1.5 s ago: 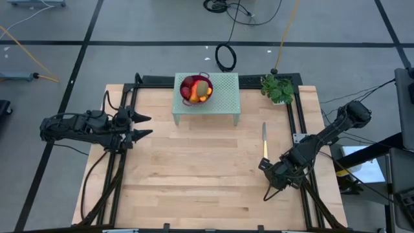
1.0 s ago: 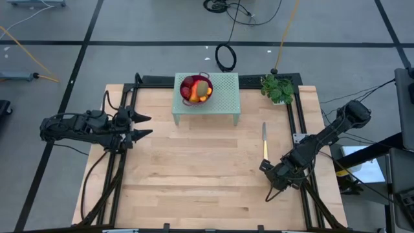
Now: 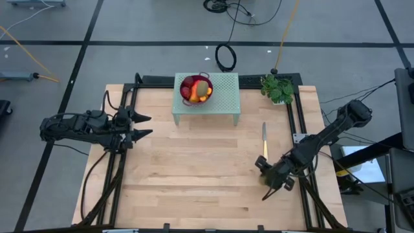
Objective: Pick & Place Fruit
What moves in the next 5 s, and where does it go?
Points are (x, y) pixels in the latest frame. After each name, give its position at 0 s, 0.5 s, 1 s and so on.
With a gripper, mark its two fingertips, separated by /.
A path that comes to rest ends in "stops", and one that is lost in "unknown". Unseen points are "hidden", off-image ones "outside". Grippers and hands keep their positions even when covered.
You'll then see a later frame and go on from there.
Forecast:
brown kiwi: (265, 179) (243, 148) (221, 117) (202, 89) (199, 74) (196, 78) (195, 83) (194, 87) (193, 92) (191, 98) (191, 102)
robot's left gripper: (152, 119)/(153, 131) (152, 119)/(153, 130) (153, 121)/(152, 134) (153, 125)/(149, 139) (153, 125)/(150, 139) (153, 124)/(149, 138) (153, 124)/(149, 138) (152, 109)/(151, 124) (169, 110)/(170, 125) (178, 101)/(179, 117) (187, 100)/(188, 115)
robot's right gripper: (268, 182)/(261, 177) (241, 165)/(238, 157) (213, 120)/(215, 110) (201, 93)/(203, 83) (199, 79)/(200, 69) (198, 81)/(197, 72) (200, 79)/(201, 70) (196, 83)/(197, 72) (193, 97)/(192, 88) (192, 106)/(190, 98) (192, 108)/(190, 100)

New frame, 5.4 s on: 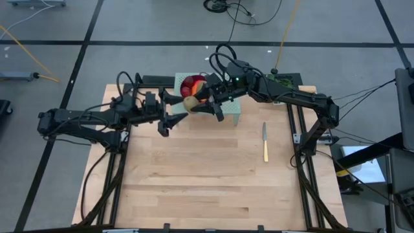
brown kiwi: (191, 104) (190, 104) (189, 104) (189, 104) (189, 104) (189, 104) (190, 104) (191, 107) (188, 102) (189, 89) (189, 77)
robot's left gripper: (186, 98)/(187, 112) (187, 99)/(187, 113) (191, 99)/(192, 113) (197, 99)/(198, 113) (197, 98)/(198, 112) (196, 100)/(197, 110) (196, 102)/(197, 111) (197, 106)/(198, 114) (193, 102)/(195, 109) (188, 85)/(192, 90) (191, 78)/(196, 83)
robot's right gripper: (192, 108)/(190, 100) (191, 109)/(189, 100) (191, 109)/(189, 100) (190, 109)/(188, 101) (190, 110)/(189, 102) (190, 110)/(189, 102) (191, 112)/(188, 101) (190, 107)/(188, 93) (200, 99)/(200, 86) (216, 96)/(216, 96) (236, 95)/(236, 95)

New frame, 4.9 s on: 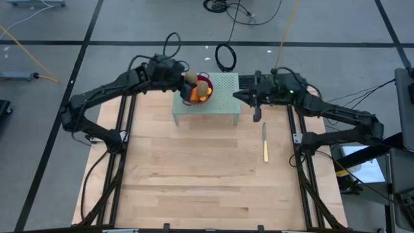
robot's right gripper: (232, 94)/(232, 94) (243, 97)/(243, 97) (247, 96)/(247, 96) (256, 96)/(256, 96) (262, 100)/(262, 100) stops

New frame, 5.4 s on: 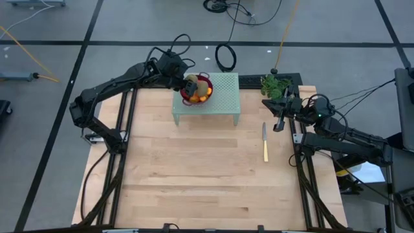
brown kiwi: (191, 81) (191, 82) (192, 83) (192, 90) (191, 96) stops
robot's left gripper: (190, 85)/(197, 88) (189, 84)/(198, 88) (188, 81)/(196, 86) (188, 79)/(196, 84) (187, 78)/(195, 83) (175, 66)/(184, 72) (169, 67)/(176, 77) (171, 77)/(177, 88) (170, 88)/(175, 98) (162, 100)/(165, 110) (157, 111)/(159, 121)
robot's right gripper: (263, 100)/(263, 100) (263, 100)/(263, 100) (263, 100)/(263, 100) (263, 100)/(263, 100) (263, 100)/(263, 99) (263, 99)/(263, 99) (263, 100)/(263, 100) (258, 103)/(258, 103) (255, 104)/(255, 104) (253, 110)/(253, 110) (253, 115)/(253, 115)

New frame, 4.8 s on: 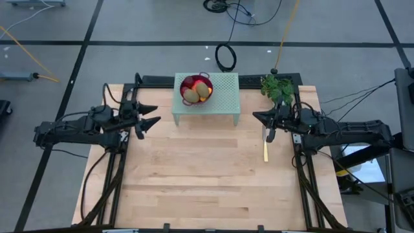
robot's left gripper: (159, 107)/(162, 116) (154, 113)/(155, 123) (154, 115)/(156, 125) (152, 118)/(153, 128) (152, 122)/(152, 132) (154, 125)/(154, 135) stops
robot's right gripper: (253, 113)/(253, 113) (252, 119)/(252, 119) (248, 124)/(248, 124) (253, 126)/(253, 126) (257, 132)/(257, 132) (268, 141)/(268, 141) (269, 142)/(270, 141) (266, 146)/(274, 142) (264, 151)/(271, 148) (263, 153)/(270, 151) (263, 155)/(269, 154)

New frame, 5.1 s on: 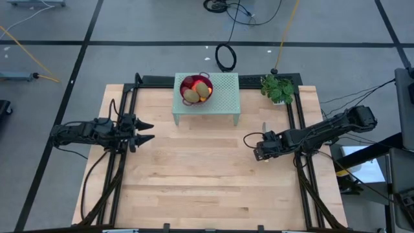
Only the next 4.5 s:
knife with yellow handle: (265, 142) (264, 142) (263, 142) (262, 140) (260, 131) (255, 120) (249, 108) (248, 99) (243, 92) (234, 89)
robot's right gripper: (263, 155)/(268, 154) (265, 154)/(269, 153) (266, 154)/(269, 153) (264, 152)/(267, 152) (262, 148)/(264, 148) (253, 135)/(255, 135) (245, 123)/(247, 123) (244, 113)/(245, 113) (241, 107)/(242, 107) (231, 103)/(233, 103)

